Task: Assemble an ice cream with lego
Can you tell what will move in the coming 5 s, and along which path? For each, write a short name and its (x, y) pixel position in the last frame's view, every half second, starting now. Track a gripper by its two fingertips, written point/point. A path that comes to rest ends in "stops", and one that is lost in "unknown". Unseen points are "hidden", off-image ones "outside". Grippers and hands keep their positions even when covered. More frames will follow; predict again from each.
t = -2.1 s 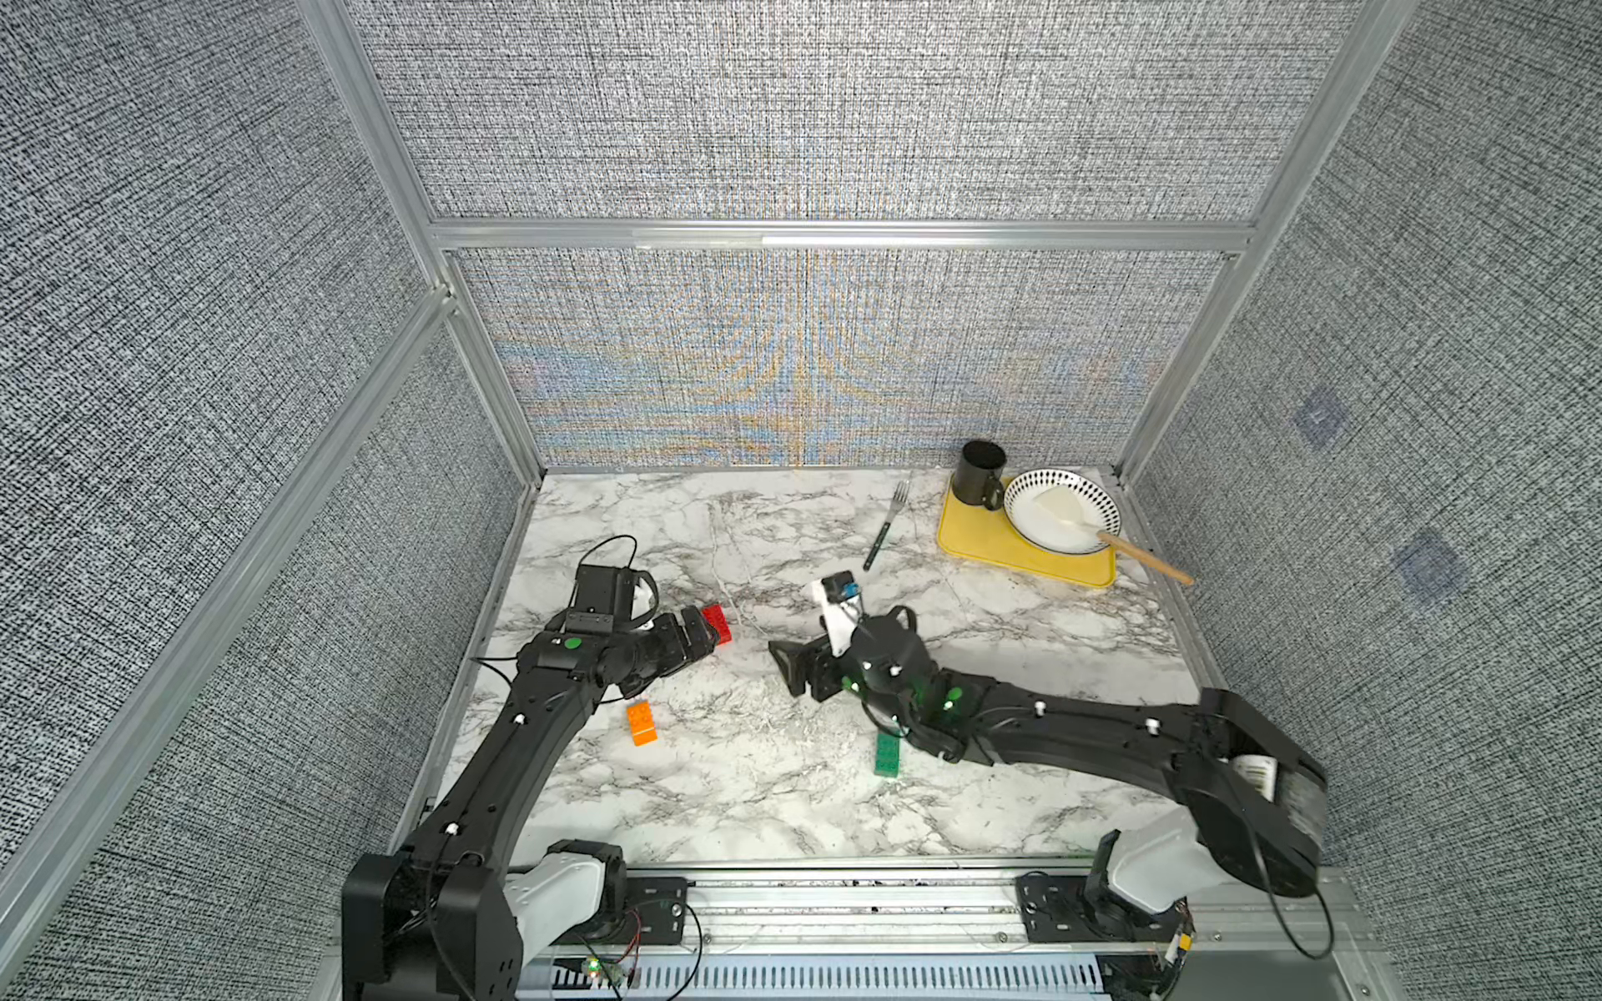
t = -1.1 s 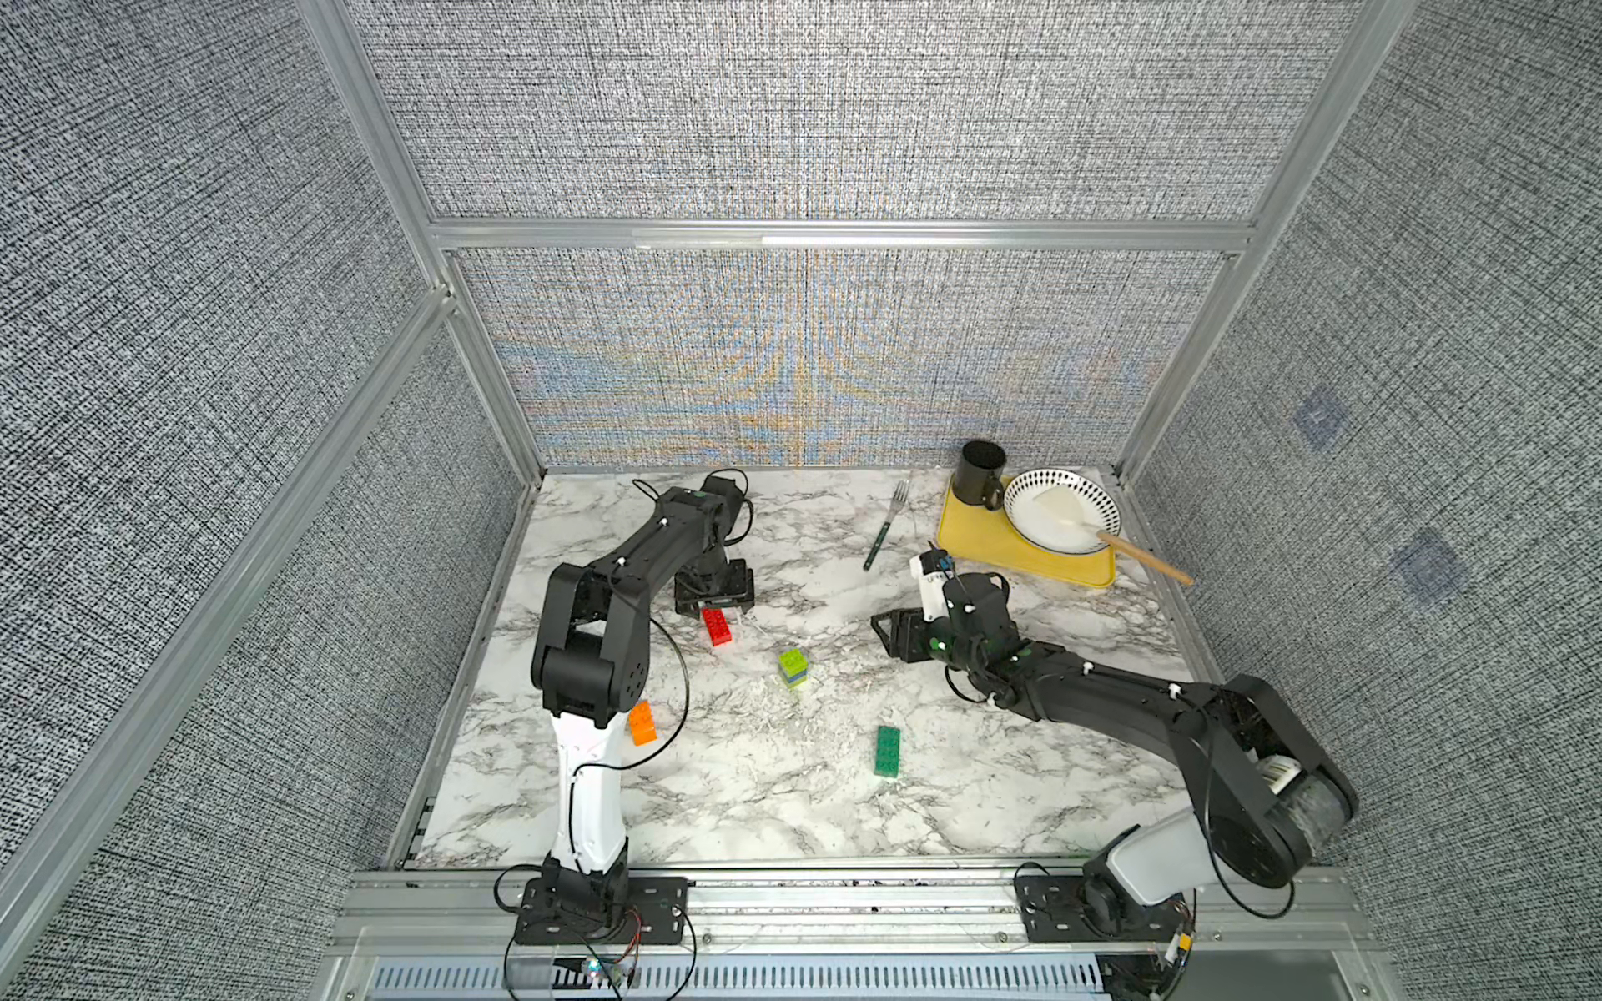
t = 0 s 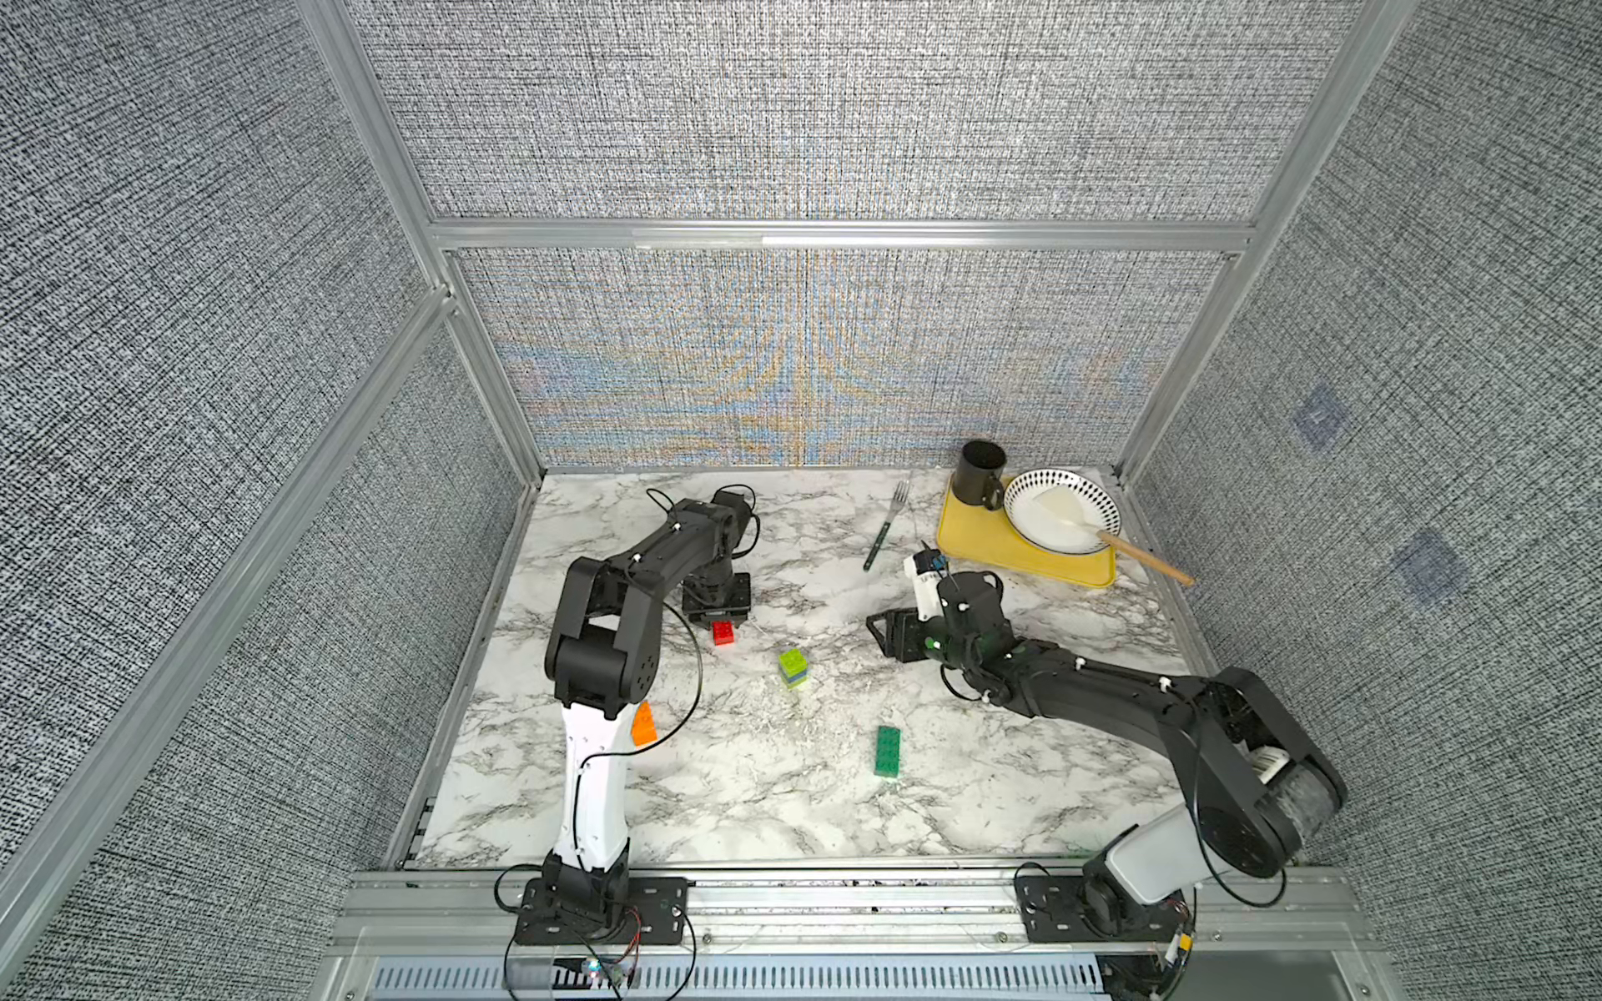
red lego brick: (721, 626) (745, 622) (792, 632) (798, 646) (793, 658) stops
robot's left gripper: (710, 626)/(737, 625) (745, 614)/(763, 616) (779, 626)/(794, 637) (788, 638)/(801, 651) stops
robot's right gripper: (867, 621)/(898, 617) (866, 621)/(896, 617) (865, 622)/(896, 619) (859, 625)/(889, 621) (853, 625)/(882, 621) (850, 626)/(879, 623) (837, 633)/(860, 632) (818, 645)/(832, 648) (806, 639)/(818, 644) stops

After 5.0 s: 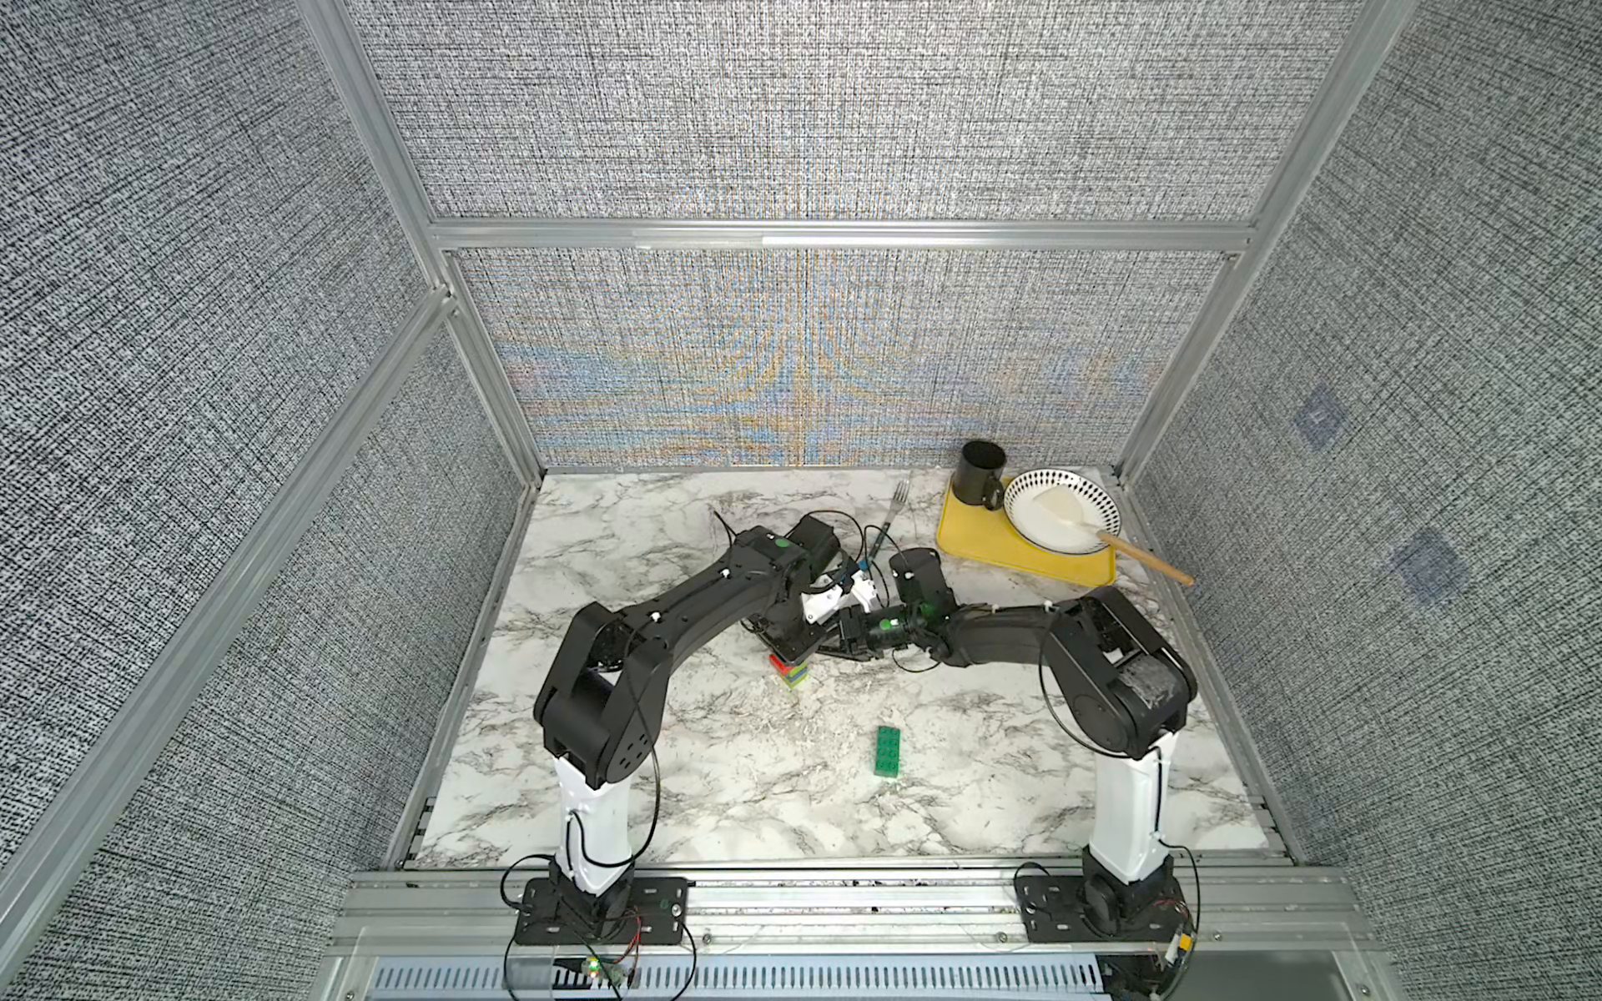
dark green lego brick: (886, 751) (886, 751) (886, 751) (886, 751) (886, 751) (886, 751) (886, 751) hidden (890, 752) (885, 741) (840, 702)
robot's left gripper: (787, 650)/(799, 663) (785, 656)/(798, 669) (785, 652)/(799, 665) (783, 657)/(797, 670) (777, 650)/(807, 676) (782, 630)/(811, 654) (823, 658)/(857, 687) (861, 741)/(906, 774) (882, 752)/(908, 769) (885, 733)/(904, 747) (819, 668)/(836, 683)
robot's right gripper: (802, 643)/(810, 647) (802, 642)/(809, 645) (798, 642)/(803, 644) (797, 648)/(801, 650) (793, 650)/(803, 653) (796, 645)/(814, 647) (890, 608)/(917, 618) (982, 606)/(1013, 631) (978, 605)/(1011, 628) (970, 604)/(1005, 624) (906, 606)/(940, 615)

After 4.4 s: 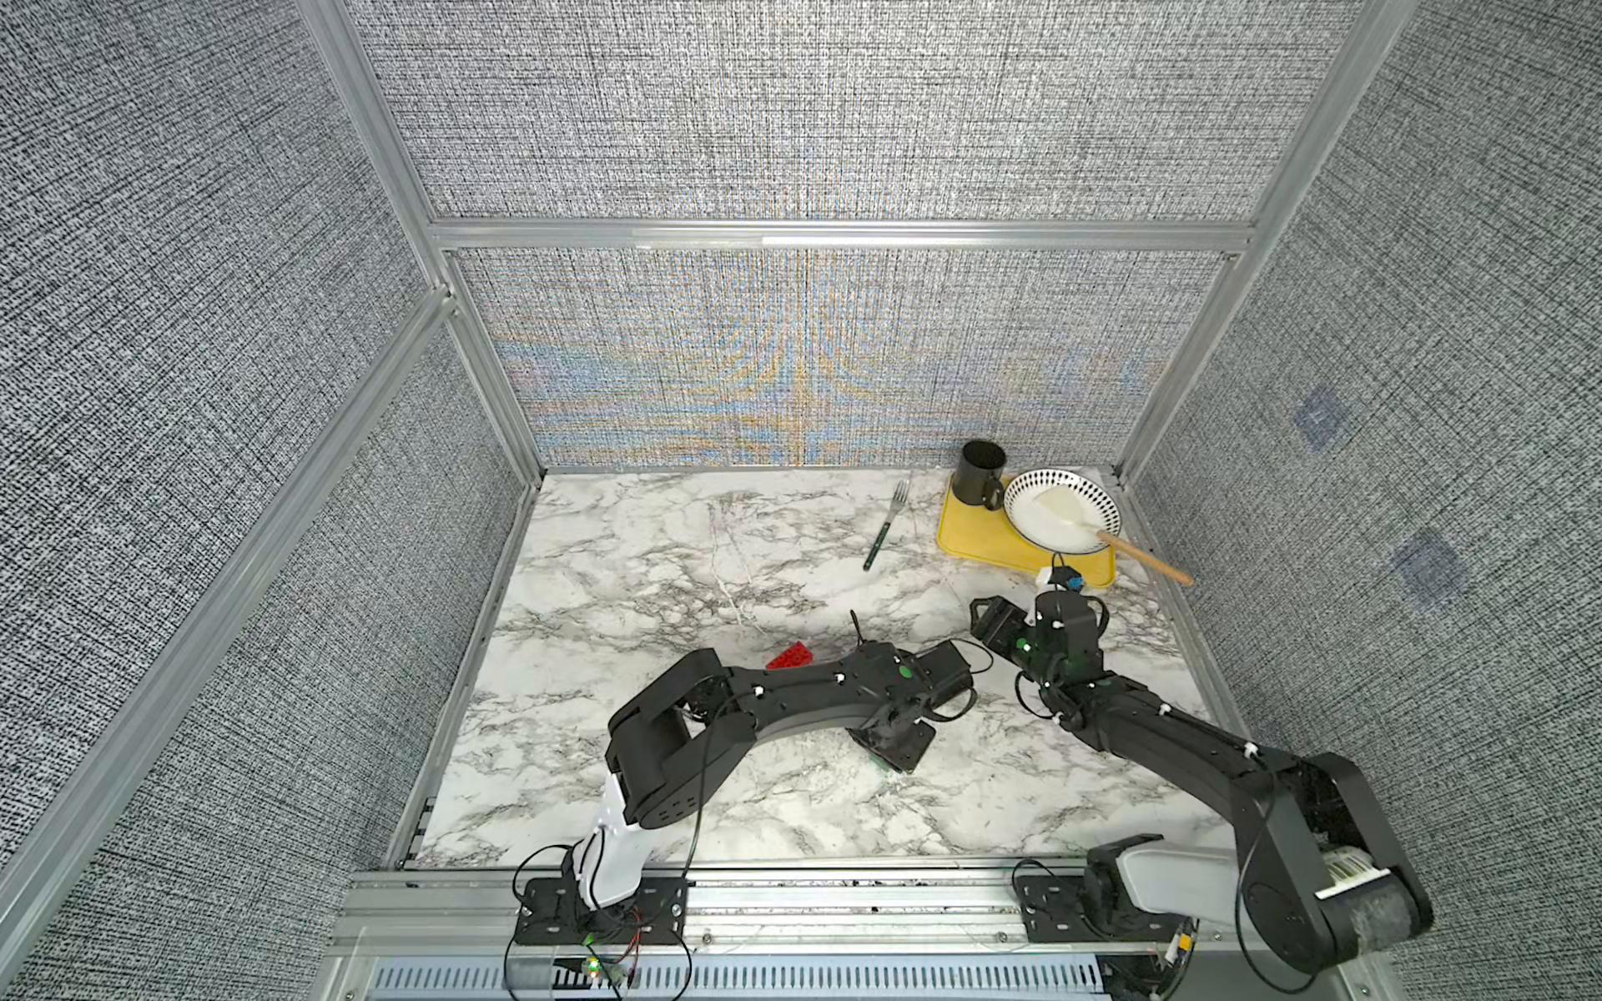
dark green lego brick: (894, 748) (849, 710) (804, 671) (786, 657) stops
robot's left gripper: (882, 743)/(900, 756) (838, 680)/(855, 696) (788, 649)/(804, 663) (779, 658)/(795, 671) (780, 655)/(796, 668) (779, 653)/(794, 667) (783, 653)/(798, 666) (778, 654)/(793, 668) (778, 663)/(793, 676) (777, 659)/(801, 677) (789, 637)/(820, 656)
robot's right gripper: (973, 603)/(1007, 624) (922, 604)/(957, 615) (839, 630)/(859, 632) (813, 645)/(829, 647) (805, 649)/(820, 652) (802, 643)/(815, 650) (799, 643)/(808, 651) stops

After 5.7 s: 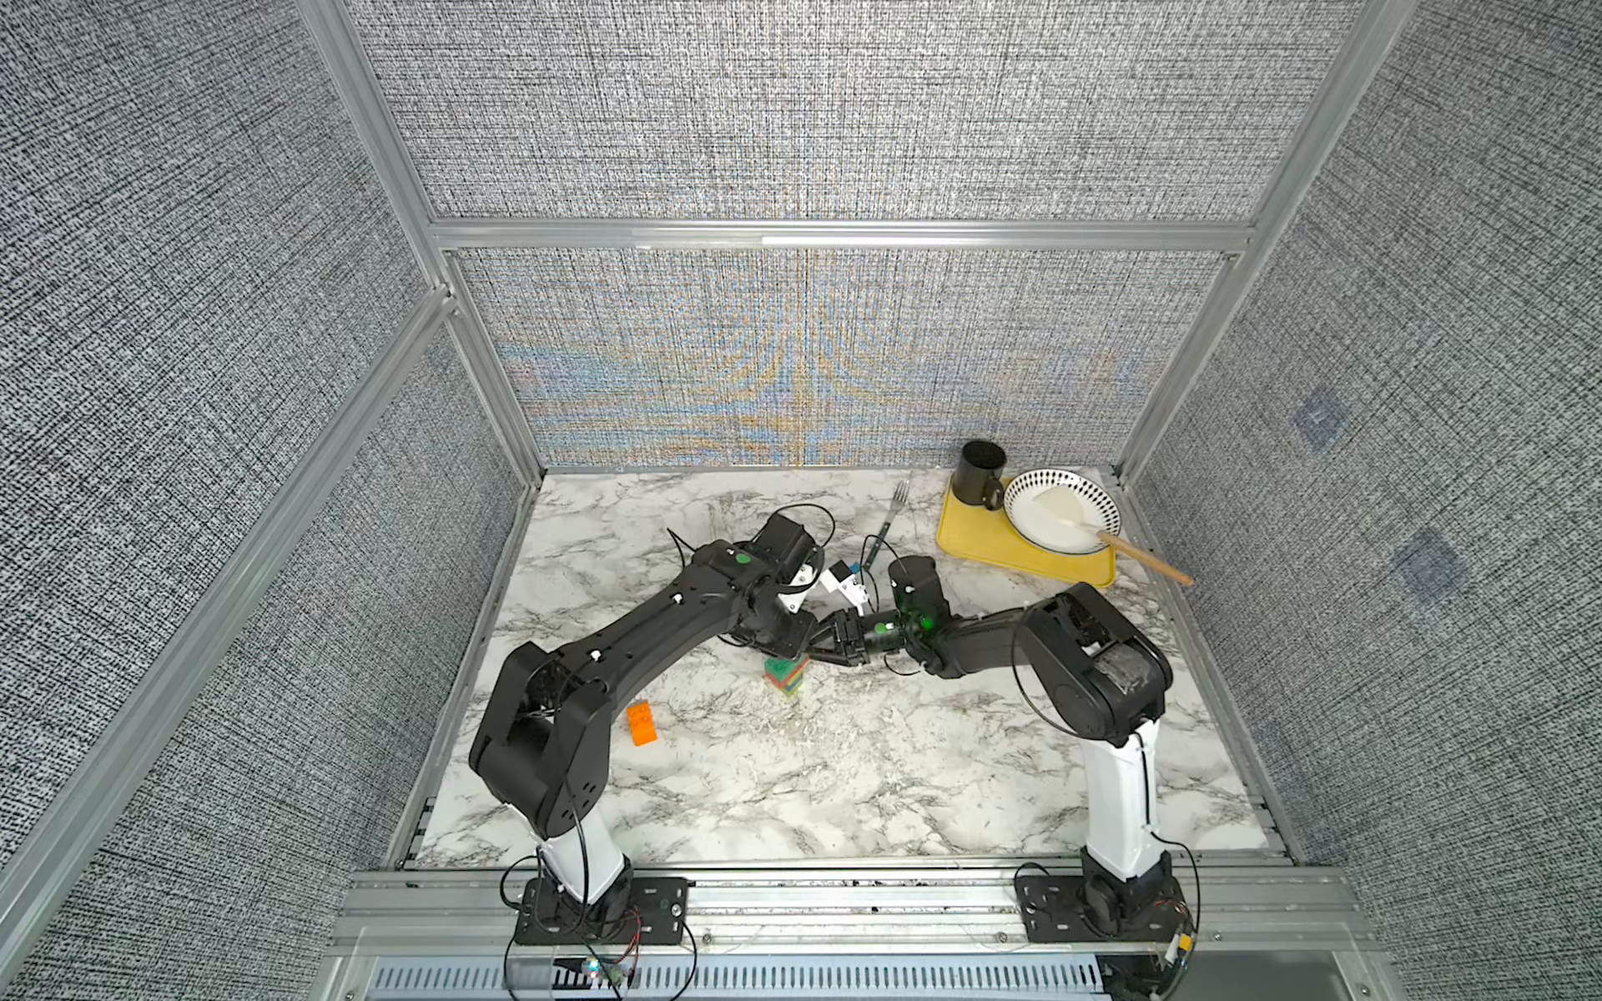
orange lego brick: (641, 723) (641, 723) (641, 723) (641, 723) (641, 723) (641, 723) (641, 723) (642, 724) (647, 719) (658, 698) (741, 621)
robot's left gripper: (789, 649)/(791, 650) (793, 643)/(794, 644) (782, 646)/(784, 647) (773, 643)/(782, 646) (712, 620)/(777, 640) (599, 709)/(666, 684) (618, 733)/(661, 703) (626, 736)/(659, 713) (634, 732)/(654, 718) (651, 701)/(667, 691) (725, 625)/(743, 626)
robot's right gripper: (794, 648)/(800, 653) (802, 644)/(816, 653) (800, 644)/(814, 648) (801, 643)/(816, 646) (821, 637)/(844, 632) (853, 627)/(895, 613) (839, 640)/(883, 616) (835, 633)/(881, 609) (835, 634)/(881, 610) (840, 627)/(886, 606) (862, 613)/(903, 603)

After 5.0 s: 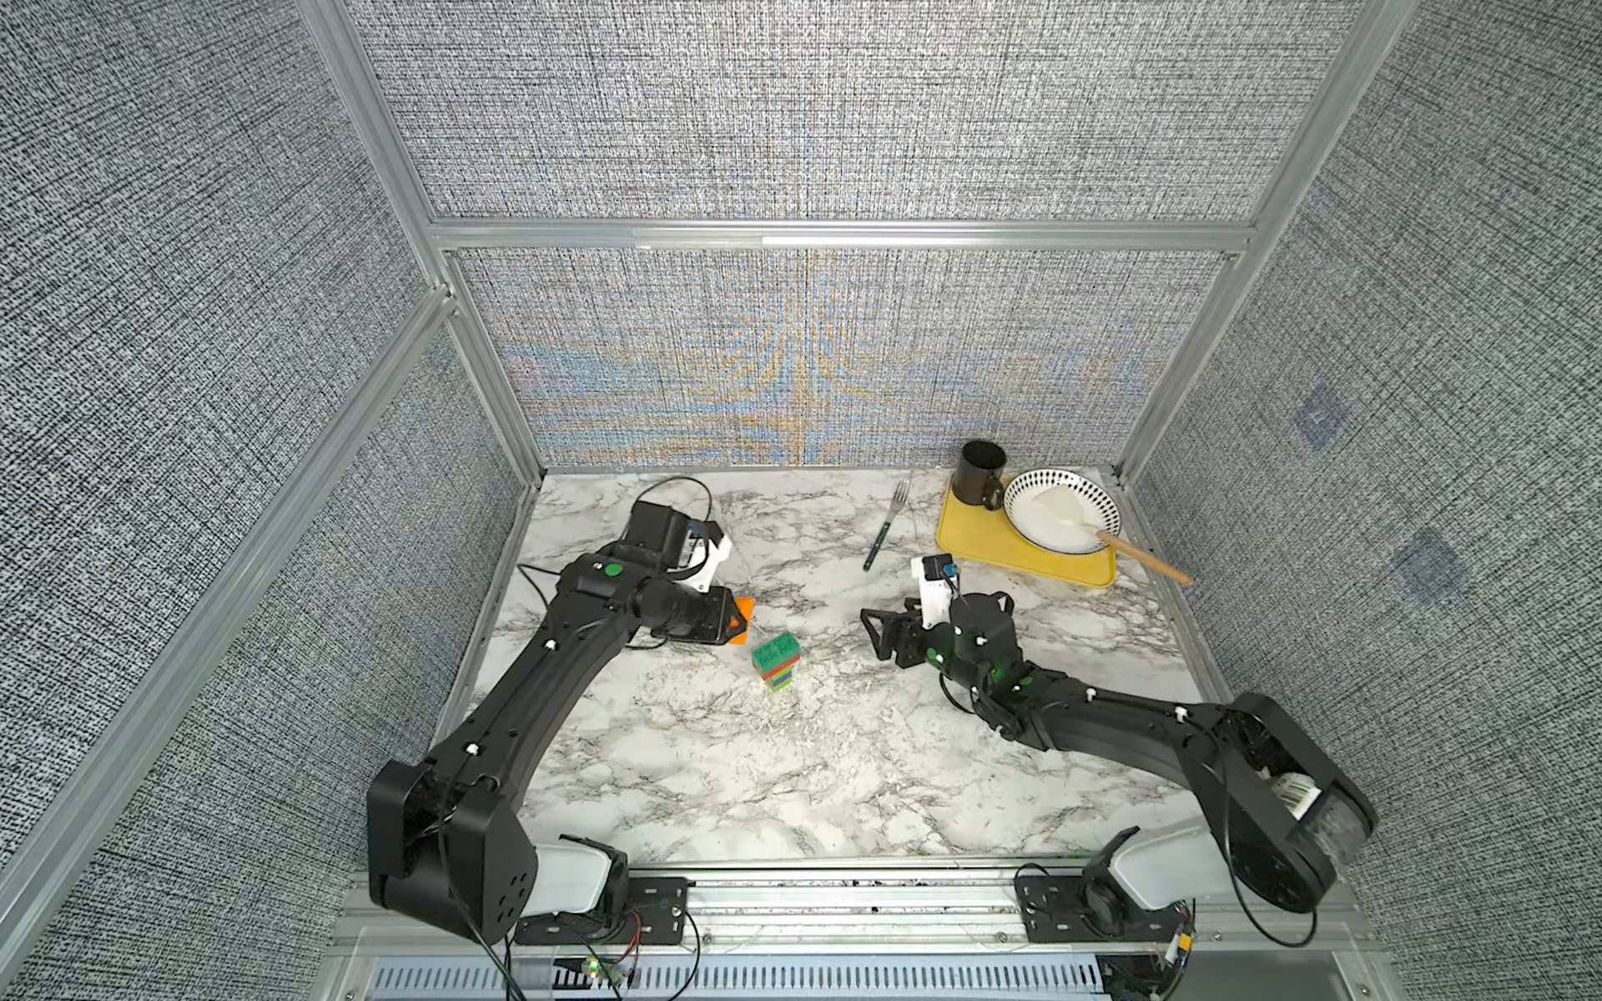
orange lego brick: (741, 621) (784, 638) stops
robot's left gripper: (725, 625)/(743, 626) (767, 631)/(784, 642) stops
robot's right gripper: (862, 613)/(903, 603) (857, 619)/(894, 613) (838, 624)/(871, 620) (829, 636)/(859, 633) (827, 638)/(855, 635) (819, 624)/(843, 625) (787, 629)/(808, 640) (781, 633)/(799, 645) (775, 639)/(789, 650) (775, 634)/(789, 646) (777, 626)/(793, 640)

